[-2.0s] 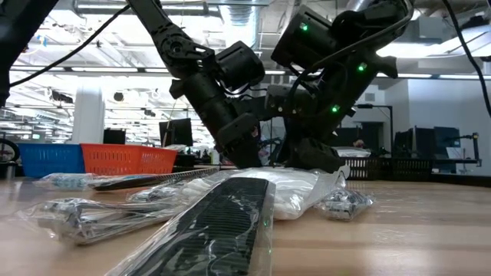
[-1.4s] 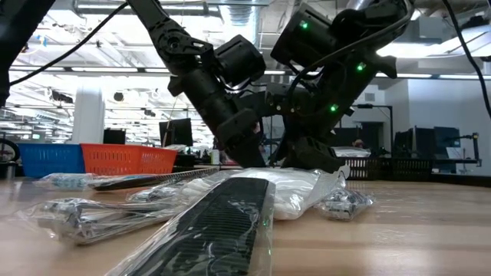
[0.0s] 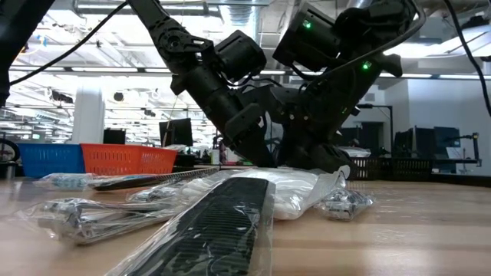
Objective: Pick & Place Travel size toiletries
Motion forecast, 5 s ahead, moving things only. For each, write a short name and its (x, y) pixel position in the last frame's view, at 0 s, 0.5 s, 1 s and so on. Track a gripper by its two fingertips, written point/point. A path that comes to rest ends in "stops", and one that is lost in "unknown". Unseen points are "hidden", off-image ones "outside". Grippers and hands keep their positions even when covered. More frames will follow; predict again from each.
plastic-wrapped dark comb: hidden hidden hidden (302, 112) (354, 106) (386, 125) hidden hidden hidden hidden hidden
robot's left gripper: (277, 174)/(277, 174) (277, 174)/(277, 174) (271, 165)/(271, 165) (235, 109)/(235, 109) (221, 67)/(221, 67) (223, 56)/(223, 56) (224, 54)/(224, 54) (225, 54)/(225, 54) (223, 34)/(222, 33) (208, 26)/(208, 26) (183, 44)/(183, 43)
robot's right gripper: (285, 181)/(278, 167) (283, 176)/(282, 174) (284, 174)/(284, 174) (300, 124)/(300, 124) (358, 95)/(358, 95) (389, 119)/(389, 119) (391, 148)/(391, 148) (381, 133)/(392, 129) (336, 76)/(344, 81) (301, 36)/(302, 48) (285, 98)/(286, 102)

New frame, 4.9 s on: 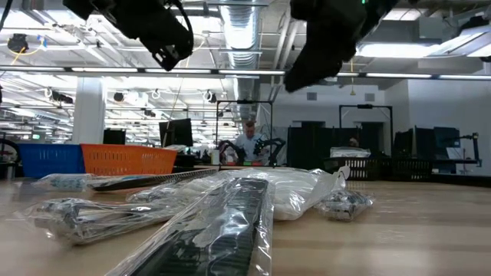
wrapped blue and white toothbrush: (114, 181) (114, 181) (114, 181) (114, 181) (112, 183) (123, 177) (151, 129) (160, 111) (151, 128) (143, 146) (139, 153)
wrapped metal nail clipper: (160, 193) (160, 193) (160, 193) (160, 193) (152, 192) stops
robot's left gripper: (187, 38)/(187, 38) (171, 113)/(171, 113) (171, 138)/(168, 138) (170, 170)/(165, 173) (167, 187)/(163, 191) (168, 187)/(168, 187) (188, 145)/(188, 144) (170, 94)/(171, 94) (160, 134)/(160, 134) (154, 138)/(155, 138) (147, 142)/(156, 142)
robot's right gripper: (286, 86)/(287, 91) (283, 112)/(283, 114) (284, 105)/(283, 108) (283, 105)/(282, 107) (284, 105)/(282, 107) (288, 113)/(283, 112) (293, 131)/(289, 129) (302, 148)/(298, 145) stops

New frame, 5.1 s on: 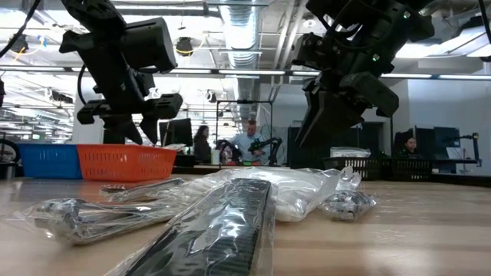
robot's left gripper: (144, 142)/(156, 142) (151, 125)/(156, 125) (154, 140)/(154, 140) (155, 144)/(155, 144) (153, 145)/(153, 145) (145, 147)/(145, 147) (192, 126)/(192, 126) (192, 159)/(192, 159) (185, 145)/(185, 145) (209, 81)/(209, 81) (188, 34)/(188, 34)
robot's right gripper: (302, 148)/(298, 145) (299, 146)/(295, 143) (297, 145)/(293, 142) (296, 145)/(293, 142) (296, 145)/(293, 142) (296, 145)/(293, 142) (293, 143)/(290, 140) (294, 145)/(291, 142) (296, 150)/(293, 146) (278, 131)/(276, 129) (257, 110)/(261, 113)

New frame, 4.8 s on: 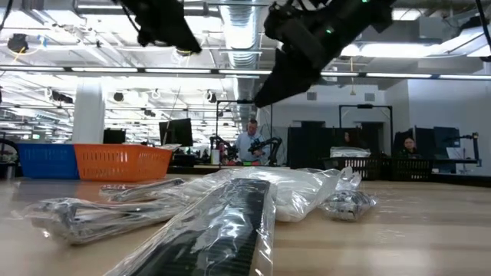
robot's left gripper: (201, 52)/(201, 52) (175, 19)/(175, 19) (176, 17)/(176, 17) (175, 14)/(175, 14) (175, 14)/(175, 14) (175, 13)/(175, 13) (176, 12)/(176, 12) (176, 12)/(176, 12) (178, 0)/(178, 0) outside outside
robot's right gripper: (255, 104)/(257, 107) (264, 125)/(268, 127) (243, 152)/(254, 151) (241, 176)/(250, 173) (230, 169)/(242, 168) (231, 171)/(246, 170) (229, 185)/(243, 183) (238, 186)/(239, 186) (231, 76)/(232, 77) outside outside

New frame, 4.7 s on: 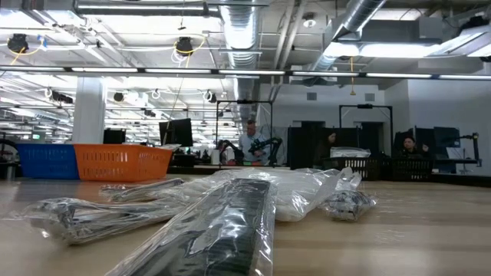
wrapped red and white toothbrush: hidden hidden hidden (215, 5) (188, 25) (151, 100) (142, 115) (138, 135) (145, 150) stops
robot's left gripper: outside outside outside outside outside (168, 96)/(169, 96) (150, 118)/(150, 118) (142, 136)/(143, 136) (144, 117)/(151, 118) (175, 82)/(175, 82) (188, 49)/(188, 49)
robot's right gripper: outside outside outside outside outside (287, 38)/(293, 56) (288, 50)/(295, 66) (286, 48)/(294, 65) (286, 48)/(294, 65) (290, 46)/(294, 64) (303, 16)/(291, 41)

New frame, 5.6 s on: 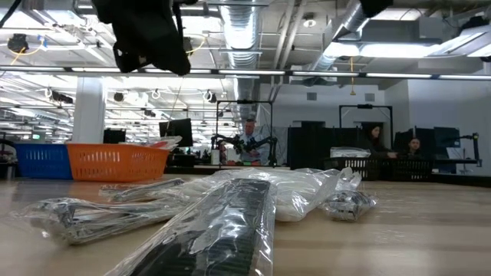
wrapped metal nail clipper: (149, 191) (149, 191) (149, 191) (147, 187) (143, 179) (139, 170) (128, 90) (100, 108) hidden hidden hidden
robot's left gripper: (189, 74)/(189, 74) (184, 107)/(184, 107) (171, 149)/(178, 147) (167, 163)/(180, 158) (154, 197)/(167, 199) (154, 193)/(156, 194) (151, 78)/(153, 77) (103, 105)/(105, 106) (84, 151)/(86, 152) (83, 162)/(90, 164) (87, 159)/(92, 161)
robot's right gripper: outside outside outside/(371, 1) outside/(365, 4) outside/(366, 4) outside/(366, 4) outside/(366, 5) outside/(349, 29) outside/(349, 29) outside/(349, 28) outside/(330, 26)

